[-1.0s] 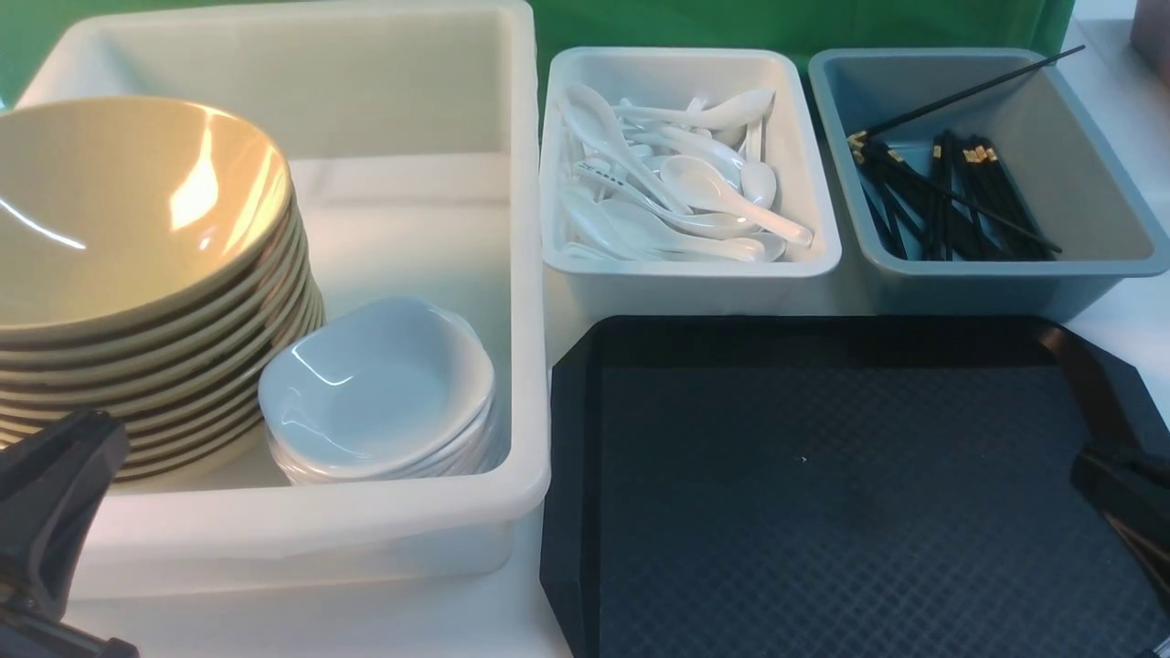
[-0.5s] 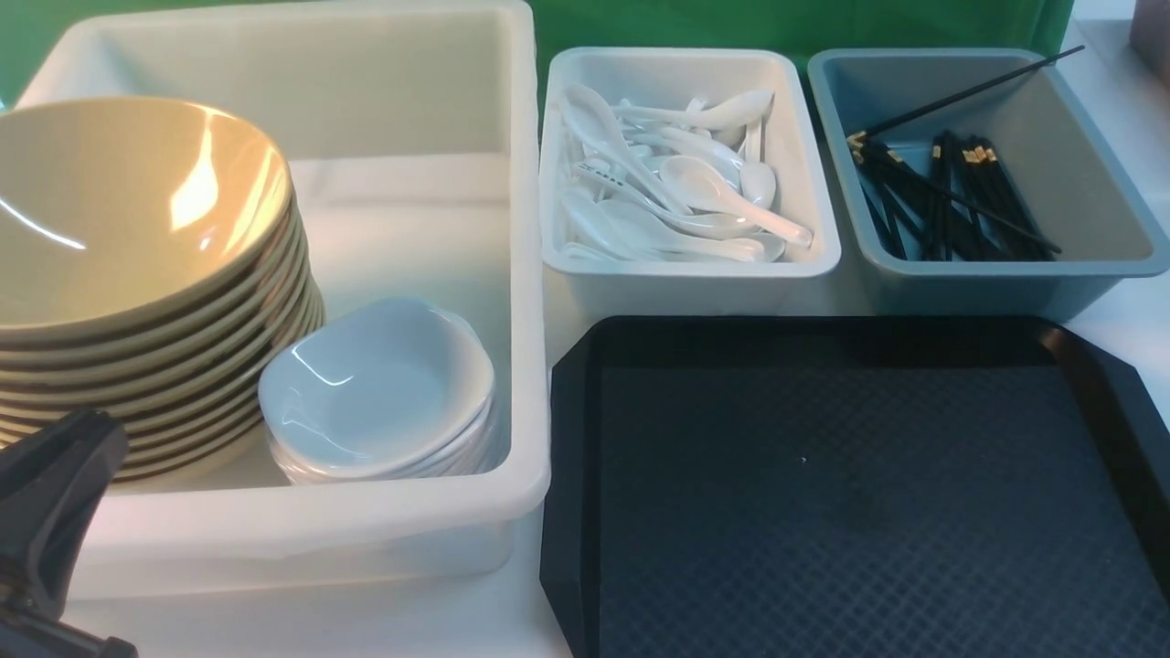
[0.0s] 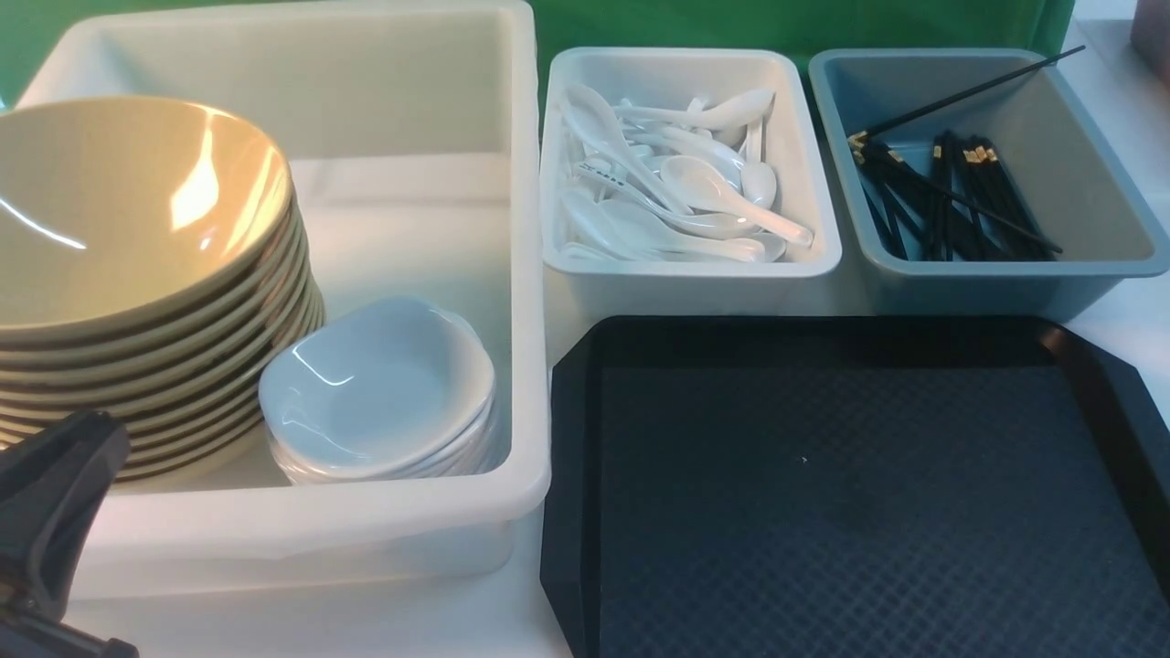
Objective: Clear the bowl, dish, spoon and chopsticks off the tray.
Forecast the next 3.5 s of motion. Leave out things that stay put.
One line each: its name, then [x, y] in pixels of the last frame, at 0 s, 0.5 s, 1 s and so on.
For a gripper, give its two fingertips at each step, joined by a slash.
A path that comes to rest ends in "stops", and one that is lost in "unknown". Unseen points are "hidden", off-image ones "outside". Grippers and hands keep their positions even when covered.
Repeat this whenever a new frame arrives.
robot's left gripper: [110, 430]/[110, 430] [110, 430]/[110, 431] [110, 430]/[110, 431] [70, 449]/[70, 449] [62, 579]/[62, 579] [87, 594]/[87, 594] stops

